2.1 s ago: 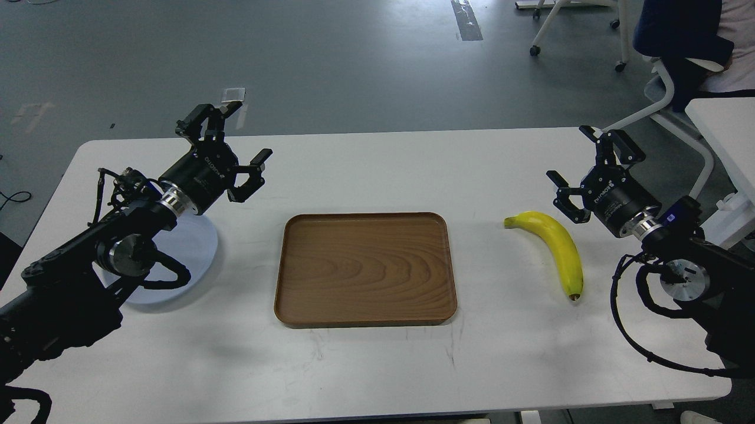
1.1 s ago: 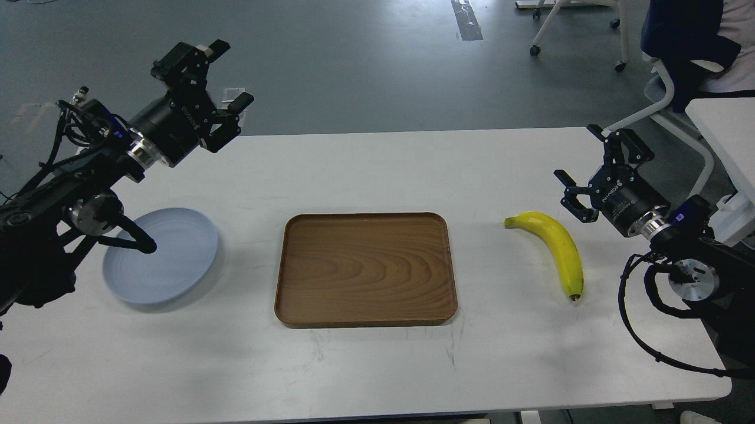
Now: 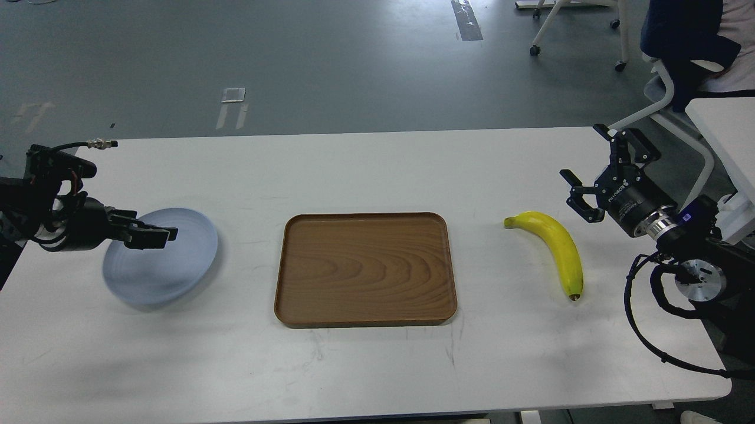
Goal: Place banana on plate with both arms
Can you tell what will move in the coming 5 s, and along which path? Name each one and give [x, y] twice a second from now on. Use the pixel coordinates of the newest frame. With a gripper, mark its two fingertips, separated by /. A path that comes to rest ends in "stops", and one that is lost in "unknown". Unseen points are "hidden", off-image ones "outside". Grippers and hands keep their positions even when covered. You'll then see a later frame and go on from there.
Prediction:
light blue plate: [160, 256] [160, 256] [160, 256] [160, 256] [160, 256] [166, 256] [211, 218] [292, 219] [365, 237] [367, 246] [371, 254]
robot's left gripper: [180, 234]/[143, 218] [139, 242]/[97, 234] [132, 246]/[90, 245] [129, 253]/[94, 253] [117, 253]/[117, 253] [117, 253]/[117, 253] [147, 203]/[147, 203] [273, 161]/[273, 161] [336, 197]/[336, 197] [349, 210]/[349, 210] [348, 217]/[348, 217]
robot's right gripper: [601, 125]/[568, 166] [602, 123]/[568, 164] [602, 126]/[569, 167] [602, 129]/[569, 170] [602, 129]/[569, 170] [602, 129]/[569, 170] [604, 128]/[571, 169] [605, 127]/[572, 169] [611, 128]/[578, 169] stops

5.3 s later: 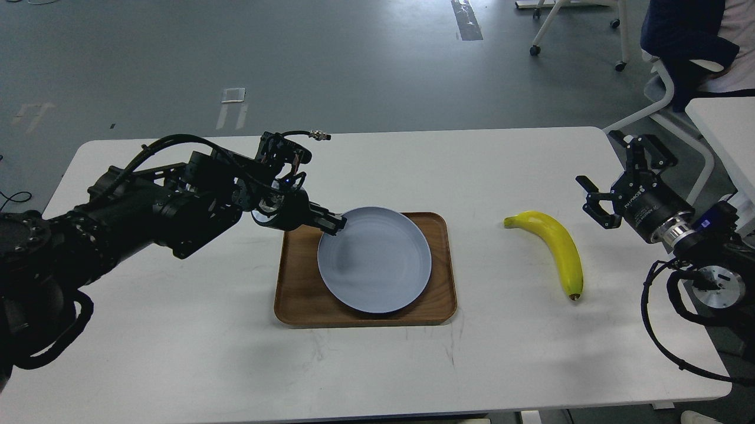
yellow banana: [556, 245] [556, 245] [556, 245] [556, 245] [556, 245] [556, 245] [556, 245] [555, 235] [533, 174] [443, 189] [382, 219]
robot's left gripper: [345, 223]/[345, 223] [362, 223]/[329, 210] [352, 72]/[332, 105] outside/[230, 14] outside/[223, 31] outside/[226, 30] outside/[227, 30] outside/[235, 32] outside/[231, 30] outside/[219, 28] outside/[214, 28]
robot's right gripper: [617, 131]/[584, 172] [617, 132]/[584, 173] [634, 91]/[612, 138] [555, 138]/[585, 154] [568, 226]/[607, 220] [550, 242]/[588, 234] [546, 259]/[566, 255] [556, 255]/[556, 255] [555, 186]/[555, 186] [421, 185]/[421, 185] [392, 229]/[393, 228]

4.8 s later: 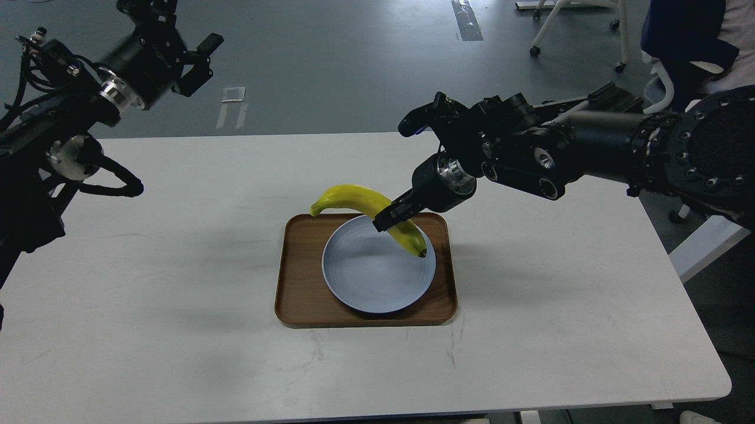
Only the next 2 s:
yellow banana: [376, 213] [388, 227] [390, 238] [386, 245] [385, 247]
robot's right gripper: [384, 219]/[384, 219] [395, 242]/[404, 238] [395, 247]/[412, 241] [385, 246]/[413, 236] [357, 157]/[394, 164]

